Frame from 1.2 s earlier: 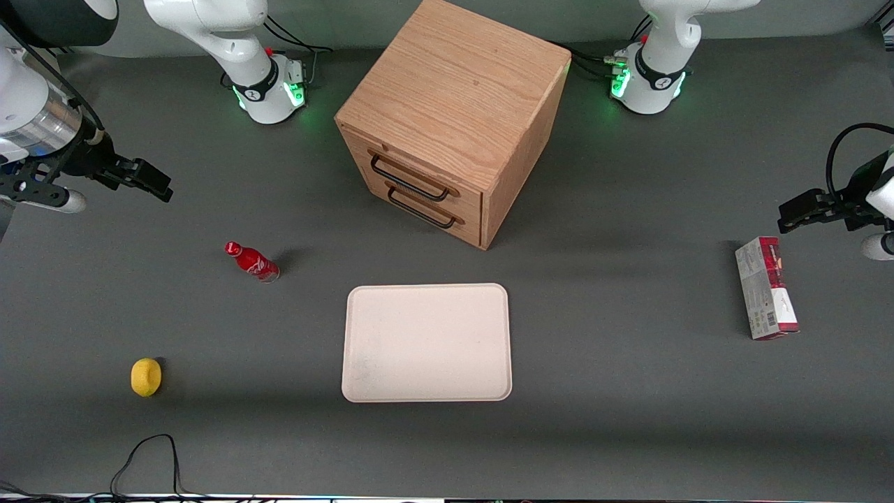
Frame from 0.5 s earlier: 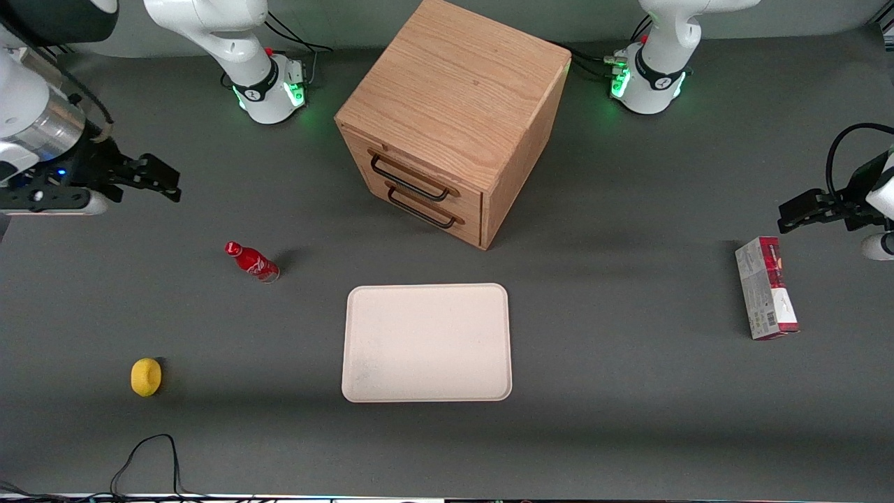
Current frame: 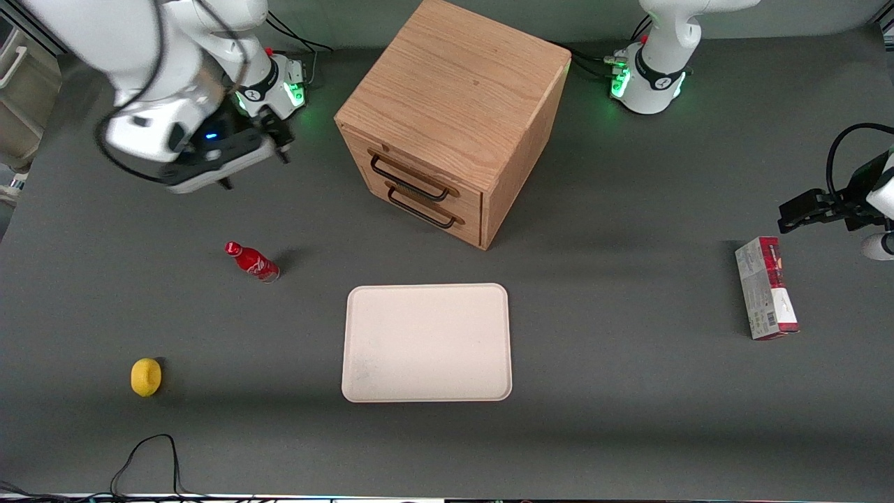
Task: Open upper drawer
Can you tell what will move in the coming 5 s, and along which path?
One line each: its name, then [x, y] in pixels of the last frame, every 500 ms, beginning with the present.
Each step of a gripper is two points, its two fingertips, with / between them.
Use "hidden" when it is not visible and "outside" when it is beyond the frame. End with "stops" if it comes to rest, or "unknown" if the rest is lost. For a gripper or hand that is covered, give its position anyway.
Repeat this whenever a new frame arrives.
wooden upper drawer with black handle: [446, 126] [446, 126] [446, 126] [446, 126] [446, 126] [446, 126] [437, 138] [418, 168] [399, 197] [386, 216] [382, 223]
left gripper: [288, 154]/[289, 134] [343, 111]/[332, 97] [377, 137]/[367, 124] [401, 161]/[394, 150] [405, 170]/[400, 159] [409, 178]/[406, 167] [402, 196]/[400, 185] [380, 228]/[378, 216] [359, 259]/[356, 246] [323, 280]/[321, 267] [268, 289]/[267, 273]

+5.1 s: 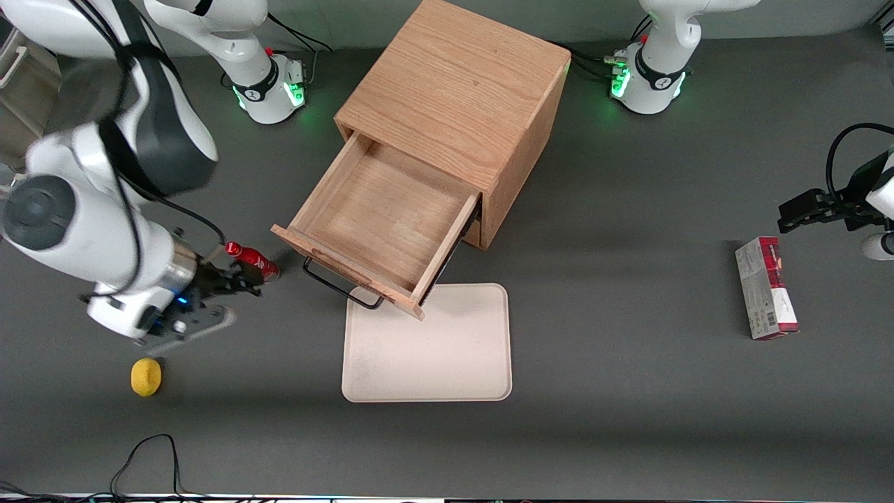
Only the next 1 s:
left gripper: [260, 291]/[260, 274] [217, 241]/[217, 224] [180, 198]/[180, 182]

